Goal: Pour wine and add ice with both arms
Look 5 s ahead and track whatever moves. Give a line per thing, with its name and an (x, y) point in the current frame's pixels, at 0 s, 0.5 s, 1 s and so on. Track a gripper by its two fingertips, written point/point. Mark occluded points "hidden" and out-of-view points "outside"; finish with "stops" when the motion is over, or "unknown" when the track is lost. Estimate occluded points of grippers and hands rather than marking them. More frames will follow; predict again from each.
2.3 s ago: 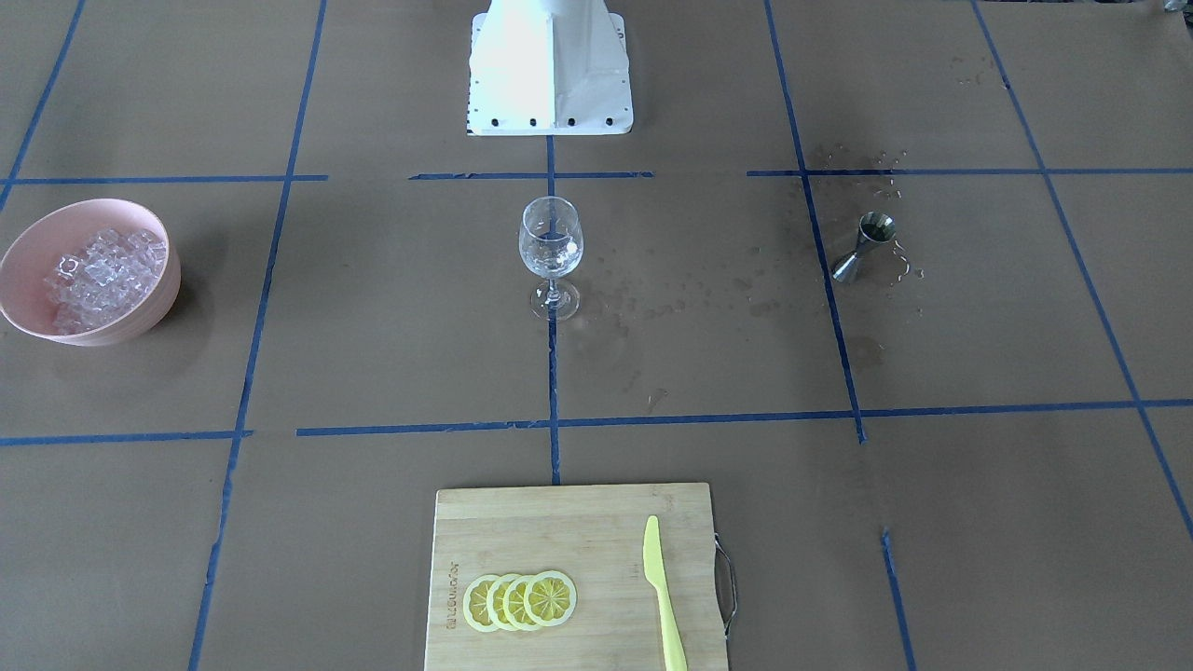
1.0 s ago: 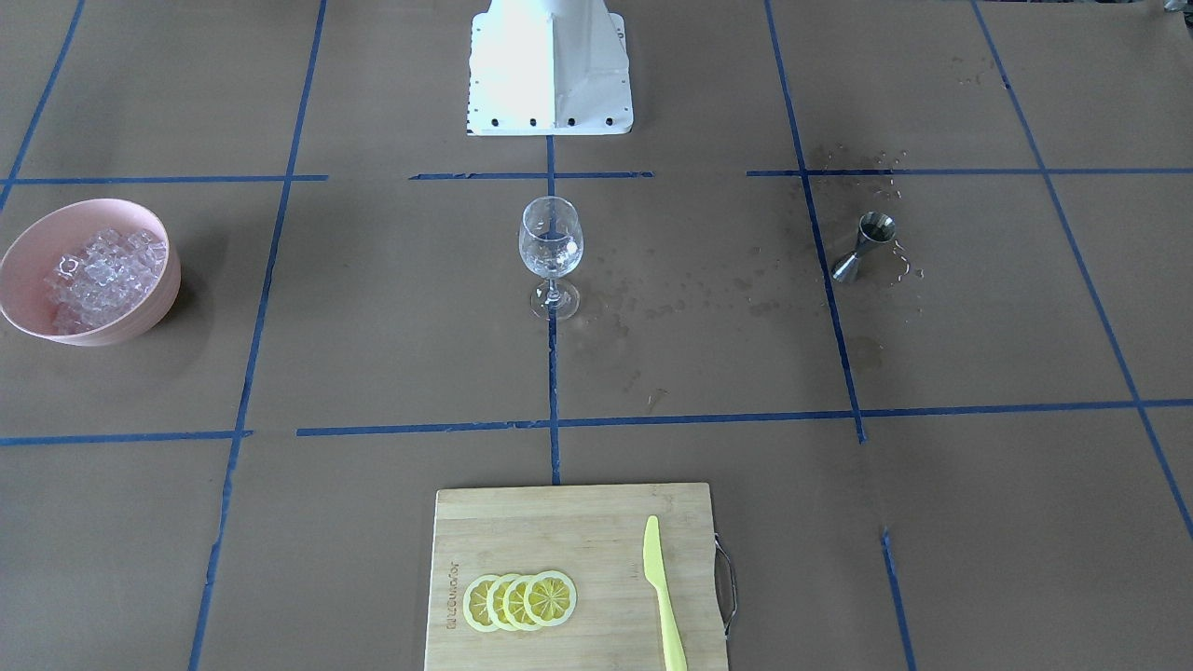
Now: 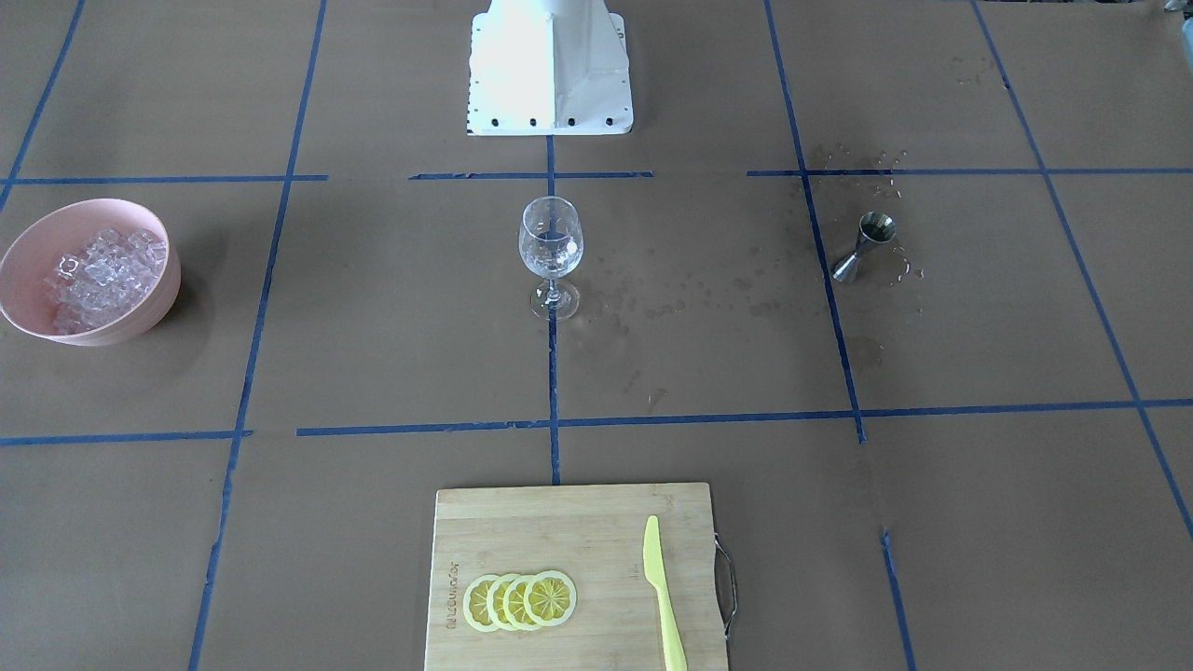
robot's left gripper: outside/(1175, 231) (1123, 278)/(1038, 248) (1027, 266)/(949, 243) (942, 241)/(873, 223) (917, 233)/(852, 218) (898, 245)/(835, 233) (890, 257)/(828, 245) (877, 262)/(825, 252) (873, 264)/(841, 257) stops

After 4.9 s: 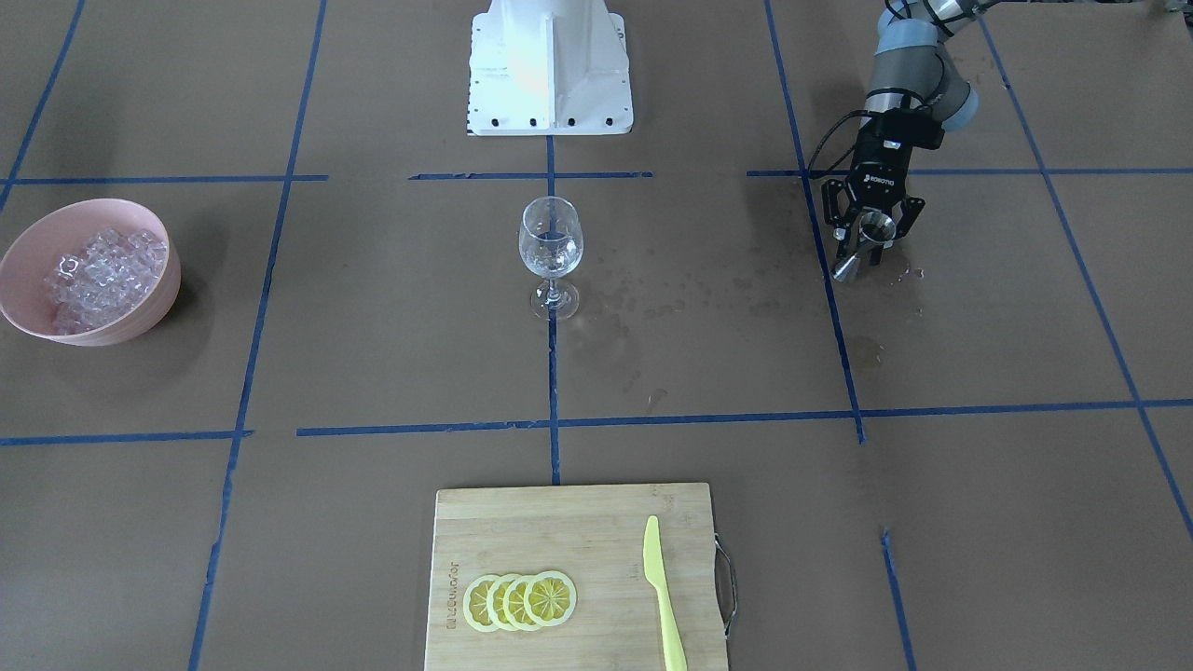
steel jigger: (863, 248) (865, 246) (848, 238) (829, 229) (773, 236) (715, 232) (673, 228) (645, 228) (617, 229) stops
robot's left gripper: (872, 263)/(842, 257) (865, 262)/(851, 259) (866, 255)/(852, 251) (832, 248)/(816, 244) (773, 262)/(757, 258) (690, 252)/(673, 250) (636, 255)/(620, 253) (621, 251)/(609, 252) stops

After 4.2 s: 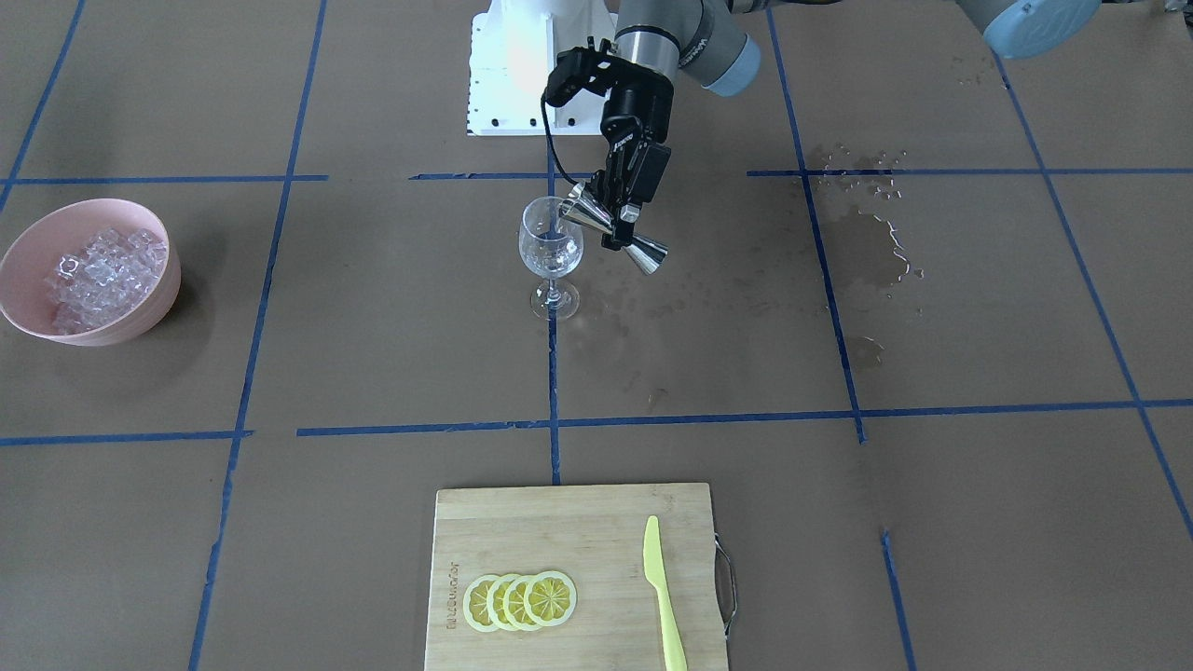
steel jigger: (611, 229) (611, 226) (610, 223) (607, 217) (604, 208) (622, 203) (654, 200) (686, 197) (769, 204) (849, 209) (877, 222)
robot's left gripper: (623, 249)/(614, 253) (624, 247)/(618, 251) (619, 241)/(615, 247) (615, 231)/(613, 237) (612, 226)/(612, 233) (606, 208)/(605, 216) (610, 184)/(604, 191) (669, 199)/(661, 206) (783, 229)/(771, 232) (862, 226)/(848, 224) (897, 230)/(882, 224)

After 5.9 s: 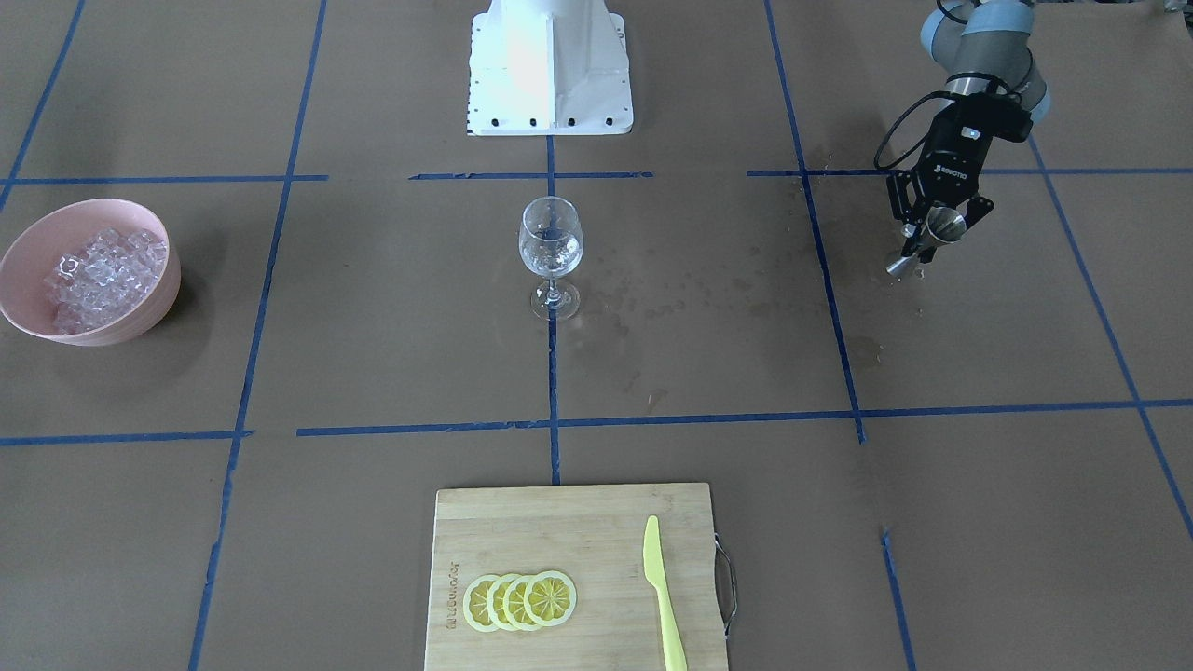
steel jigger: (926, 244) (903, 244) (879, 244) (861, 244) stops
robot's left gripper: (923, 261)/(909, 256) (894, 256)/(880, 252) (867, 260)/(853, 256) (859, 258)/(846, 254) (857, 258)/(843, 254) (864, 260)/(837, 251) (887, 258)/(836, 243) (913, 245)/(850, 231) (920, 223)/(853, 205) (922, 213)/(848, 193) (993, 280)/(909, 261)

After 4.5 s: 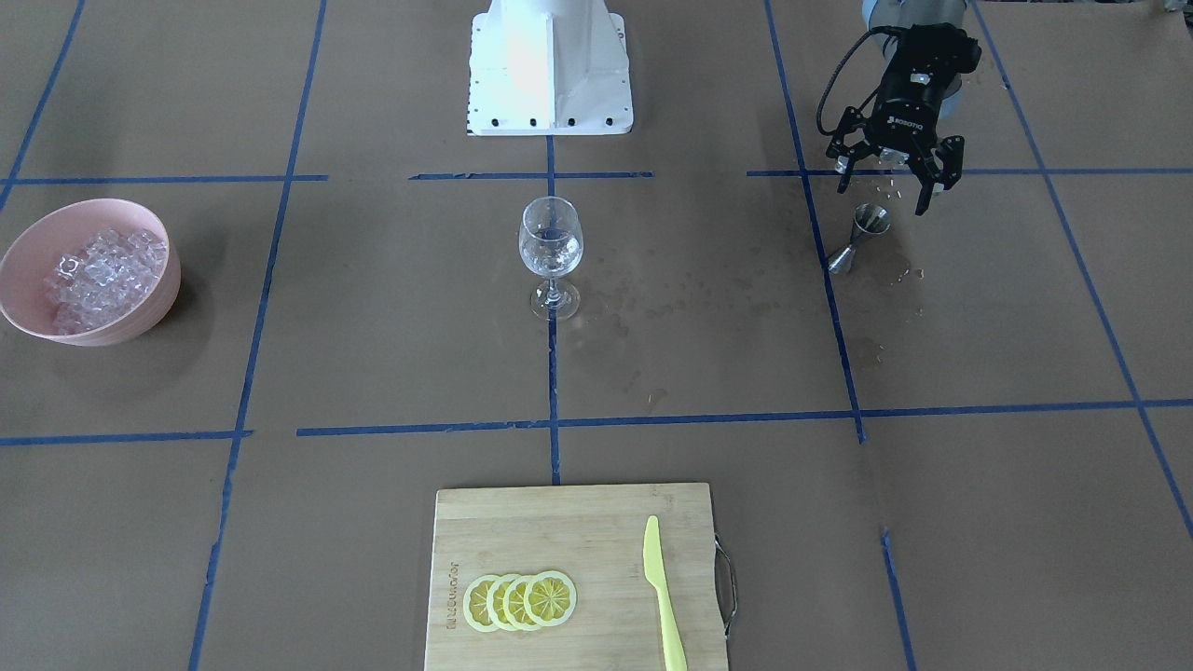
robot's left gripper: (922, 213)/(848, 193) (993, 280)/(909, 261) (1170, 354)/(1067, 333) outside outside outside outside outside stops
robot's right gripper: outside outside outside outside outside outside outside (79, 254)/outside (109, 257)/(33, 281) (112, 260)/(44, 287) (125, 259)/(65, 285)

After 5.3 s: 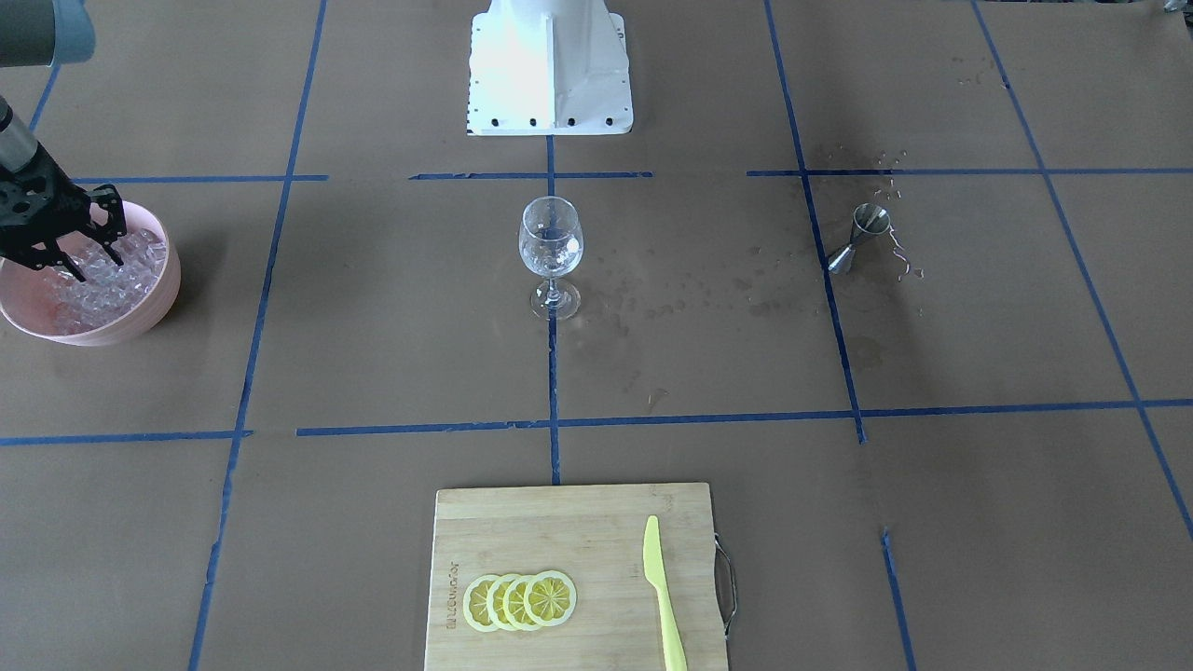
clear ice cube: (102, 268) (108, 260) (114, 252) (119, 244) (261, 220) (404, 196) (512, 181) (528, 191) (545, 200) (549, 215) (550, 232)
robot's right gripper: (117, 268)/(82, 284) (116, 273)/(83, 288) (115, 271)/(95, 280) (138, 248)/(116, 258) (281, 198)/(258, 207) (444, 171)/(421, 177) (539, 188)/(517, 192) (562, 199)/(541, 202) (559, 210)/(539, 213) (577, 206)/(521, 213) (570, 201)/(491, 214)

